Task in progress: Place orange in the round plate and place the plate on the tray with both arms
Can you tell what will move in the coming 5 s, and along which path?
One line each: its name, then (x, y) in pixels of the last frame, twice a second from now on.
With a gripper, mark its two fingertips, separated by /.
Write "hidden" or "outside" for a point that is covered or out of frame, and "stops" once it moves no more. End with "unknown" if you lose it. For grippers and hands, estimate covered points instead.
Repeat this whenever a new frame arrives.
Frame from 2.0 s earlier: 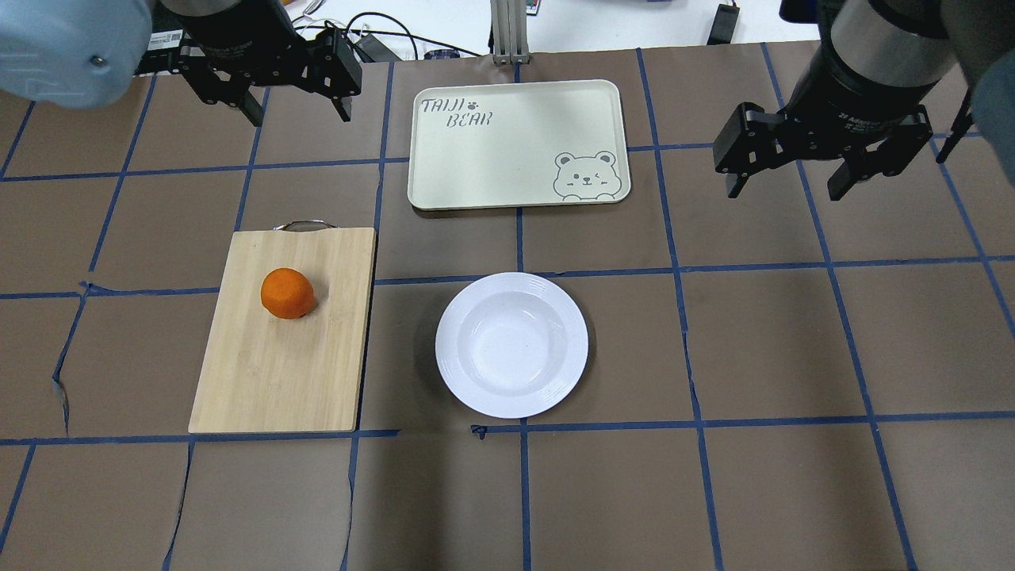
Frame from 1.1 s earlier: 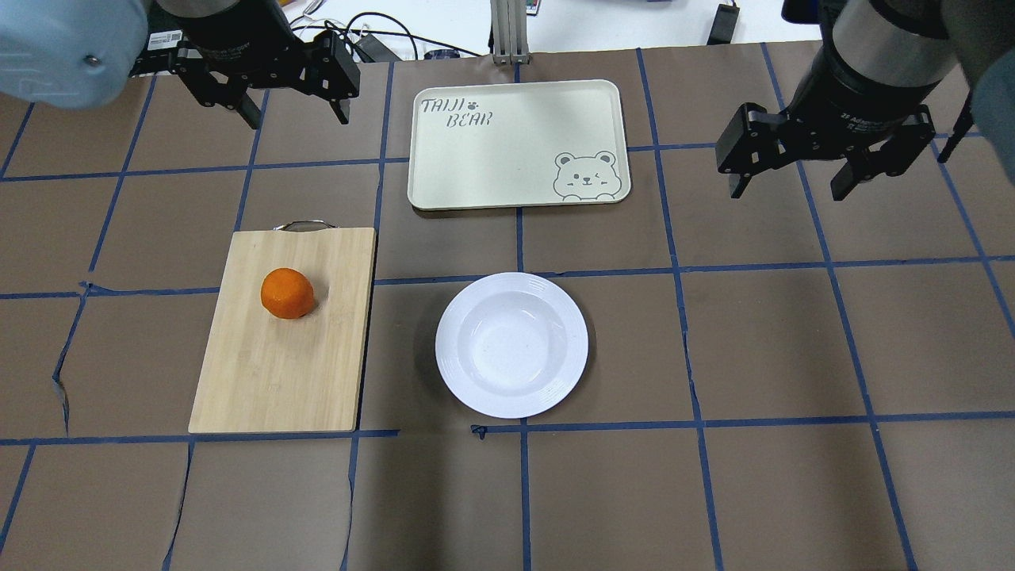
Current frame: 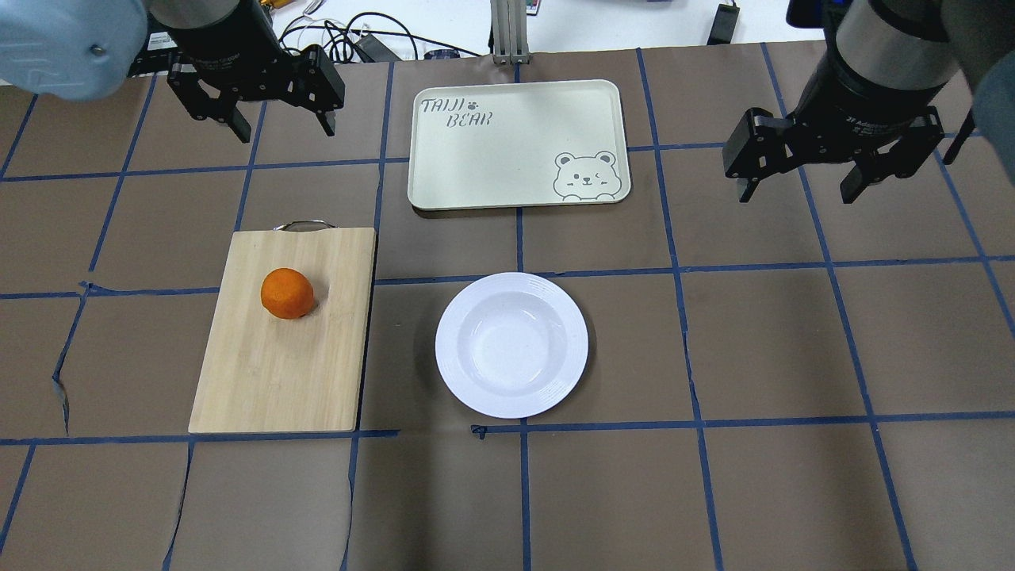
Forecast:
orange: (287, 293) (287, 293) (287, 293) (286, 293) (282, 284) (288, 251) (339, 209) (466, 254) (505, 315) (512, 330) (517, 343)
robot's left gripper: (250, 135)/(328, 129) (245, 189)/(309, 186) (248, 256)/(306, 256) (261, 281)/(315, 283) (269, 284)/(309, 287) (265, 244)/(307, 244) (319, 204)/(363, 198) (442, 250)/(488, 242) (484, 330)/(528, 324) (485, 336)/(538, 328) (451, 264)/(514, 255)

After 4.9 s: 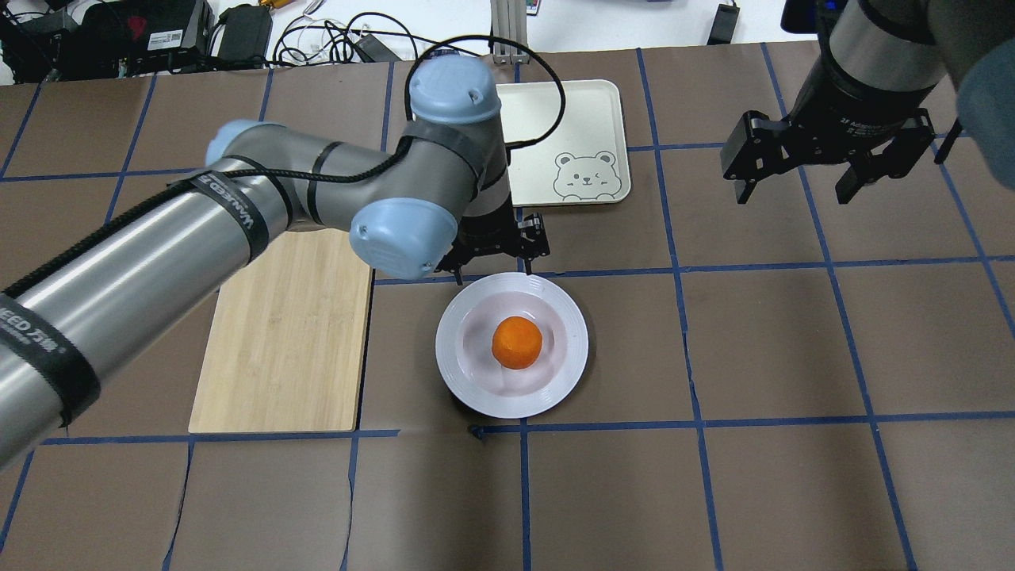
robot's left gripper: (461, 278)/(523, 268) (361, 195)/(433, 191) (270, 177)/(348, 169) (255, 171)/(333, 162) (252, 171)/(331, 161) (241, 172)/(321, 163) (221, 180)/(302, 170) stops
robot's right gripper: (743, 196)/(835, 197) (713, 199)/(793, 205) (676, 207)/(738, 217) (632, 260)/(682, 272) (607, 269)/(648, 285) (590, 284)/(627, 300) (571, 292)/(606, 309) (553, 304)/(588, 318) (544, 310)/(574, 321) (544, 316)/(567, 323) (555, 319)/(559, 320)

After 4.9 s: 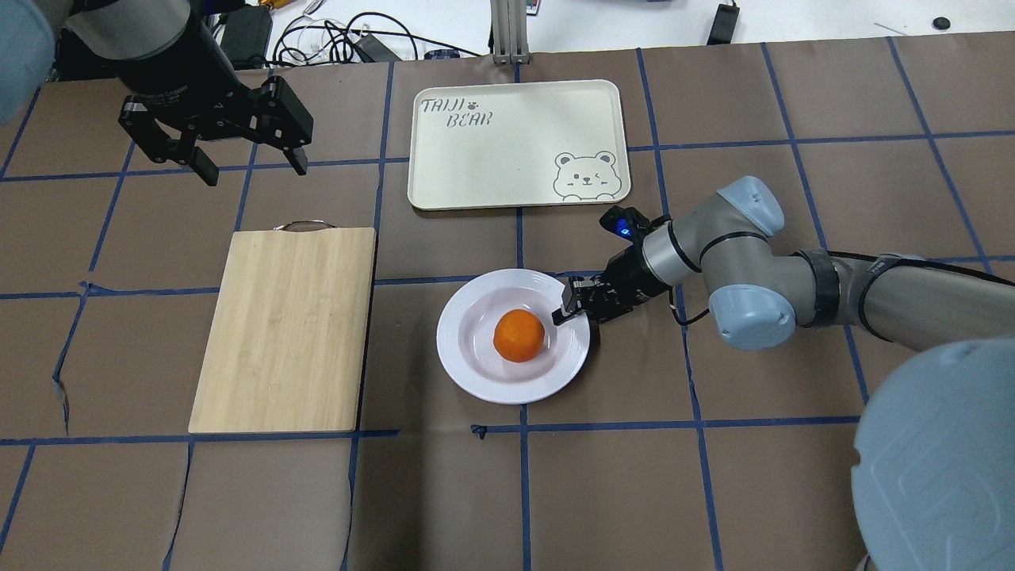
orange: (519, 335) (529, 301) (531, 262) (520, 224) (504, 168) (502, 158) (503, 150) stops
white round plate: (514, 336) (515, 322) (517, 278) (518, 214) (515, 152) (514, 144) (516, 138) stops
robot's right gripper: (553, 319)/(561, 321) (556, 312)/(559, 313) (559, 274)/(562, 274) (560, 199)/(563, 200) (558, 143)/(561, 145) (553, 132)/(556, 134) (555, 138)/(558, 139) (561, 133)/(563, 134) (560, 131)/(569, 136) (564, 109)/(601, 127) (595, 88)/(644, 107)

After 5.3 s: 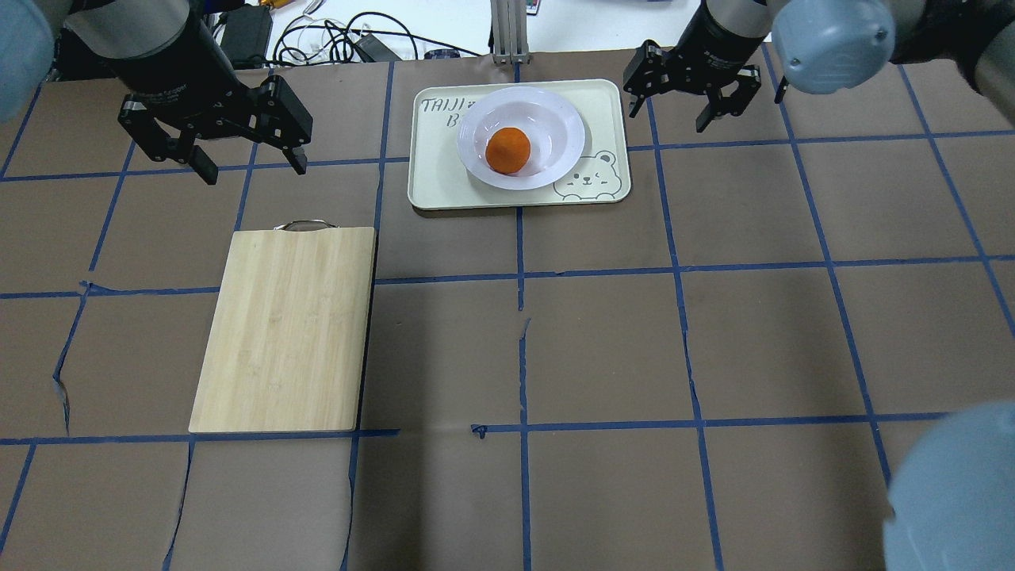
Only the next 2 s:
robot's right gripper: (633, 114)/(693, 129) (686, 202)/(761, 210) (719, 206)/(807, 213) (735, 191)/(828, 196) (735, 189)/(827, 193)

